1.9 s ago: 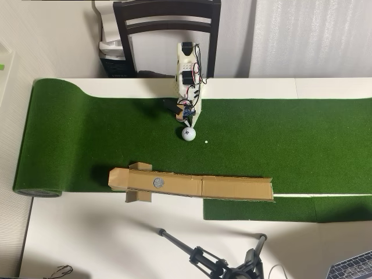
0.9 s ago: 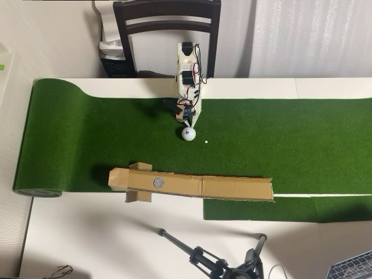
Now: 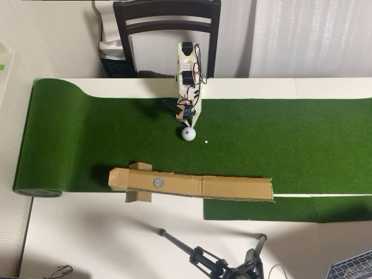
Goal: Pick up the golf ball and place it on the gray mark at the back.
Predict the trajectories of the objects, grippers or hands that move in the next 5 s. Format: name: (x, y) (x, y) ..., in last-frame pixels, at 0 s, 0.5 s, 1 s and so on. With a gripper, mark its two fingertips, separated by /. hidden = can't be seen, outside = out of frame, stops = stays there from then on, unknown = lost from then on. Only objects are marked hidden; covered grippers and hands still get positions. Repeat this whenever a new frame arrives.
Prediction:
gripper: (192, 130)/(192, 130) (192, 130)/(192, 130) (192, 130)/(192, 130) (192, 130)/(192, 130) (192, 131)/(190, 131) (199, 130)/(186, 131) (200, 128)/(187, 129) (201, 126)/(187, 127) (199, 127)/(186, 127) (194, 124)/(180, 124) (191, 127)/(177, 126)

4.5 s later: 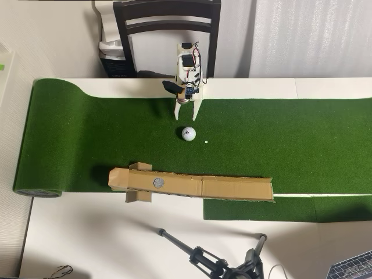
gripper: (194, 124)/(180, 124) (191, 127)/(177, 126) (191, 123)/(177, 123) (196, 128)/(182, 127) (196, 128)/(180, 128) (196, 128)/(180, 128) (197, 128)/(174, 129) (200, 127)/(177, 129) stops

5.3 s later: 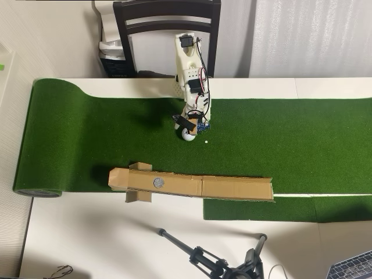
gripper: (202, 136)/(179, 137) (208, 139)/(185, 141) (206, 142)/(183, 143) (203, 142)/(181, 142) (199, 142)/(177, 142) (200, 142)/(178, 142) (199, 140)/(178, 140) (199, 140)/(178, 140) (200, 143)/(178, 143) (200, 144)/(179, 144) (200, 144)/(187, 144)

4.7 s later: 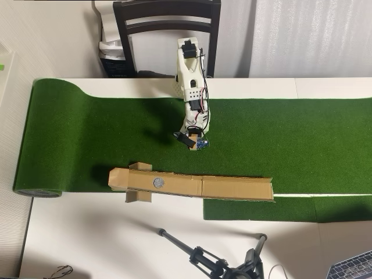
white golf ball: (189, 134) hidden hidden (181, 153) (168, 163) (168, 167) (167, 170) (167, 173) (167, 176) (167, 180) (168, 181)
gripper: (200, 144)/(184, 144) (200, 144)/(187, 144) (205, 157)/(190, 159) (186, 162)/(170, 163) (174, 176)/(158, 176) (173, 180)/(157, 179) (172, 180)/(156, 180) (174, 188)/(159, 188) (174, 190)/(159, 190) stops

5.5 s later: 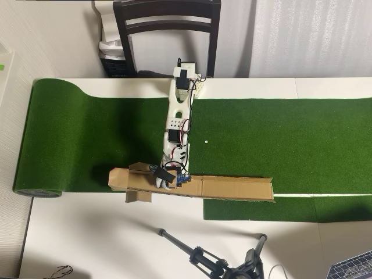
white golf ball: (169, 182) (172, 183) (230, 186) (284, 187) (332, 186) (371, 186) stops
gripper: (174, 193)/(159, 193) (174, 192)/(150, 192) (175, 190)/(143, 191) (181, 177)/(147, 178) (183, 138)/(146, 137) (186, 102)/(148, 99) (187, 94)/(153, 90) (189, 112)/(158, 111) (196, 127)/(167, 130) (196, 130)/(169, 132) (198, 130)/(172, 132)

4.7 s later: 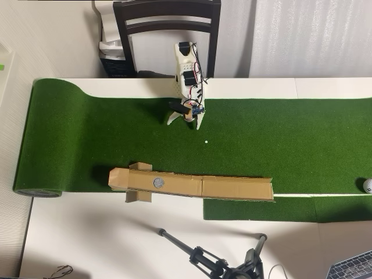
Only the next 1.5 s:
gripper: (198, 130)/(171, 132) (198, 132)/(178, 133) (198, 133)/(194, 133) (197, 130)/(197, 130)

